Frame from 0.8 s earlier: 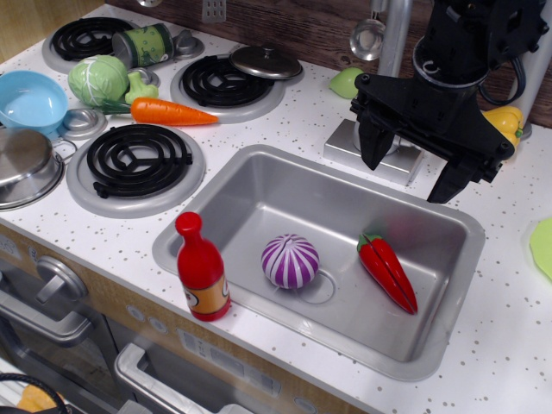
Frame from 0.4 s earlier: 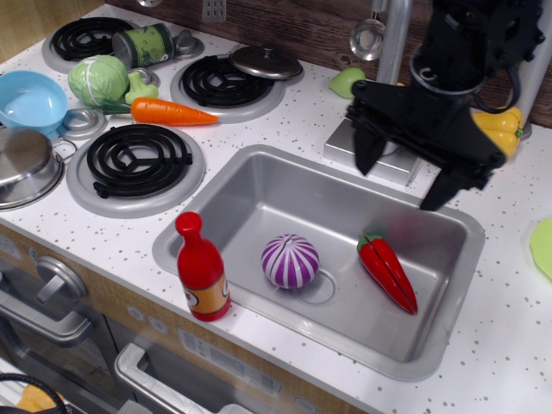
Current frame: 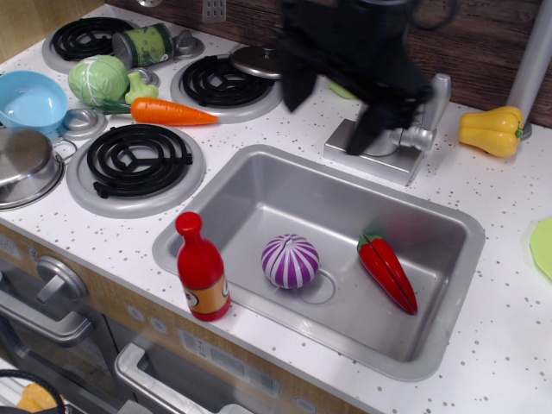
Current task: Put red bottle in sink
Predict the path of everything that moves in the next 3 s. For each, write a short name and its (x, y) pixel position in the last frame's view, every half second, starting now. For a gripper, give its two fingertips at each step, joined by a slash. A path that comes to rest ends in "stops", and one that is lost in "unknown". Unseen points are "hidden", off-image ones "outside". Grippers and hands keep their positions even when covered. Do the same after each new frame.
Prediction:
red bottle: (203, 273) (203, 273) (203, 273) (203, 273) (203, 273) (273, 262) (342, 252)
black gripper: (292, 110)/(353, 155) (204, 126)/(258, 171) (196, 161)/(238, 197) (187, 196)/(218, 224) (179, 231)/(198, 250) (259, 221)/(280, 240) (338, 210)/(362, 229)

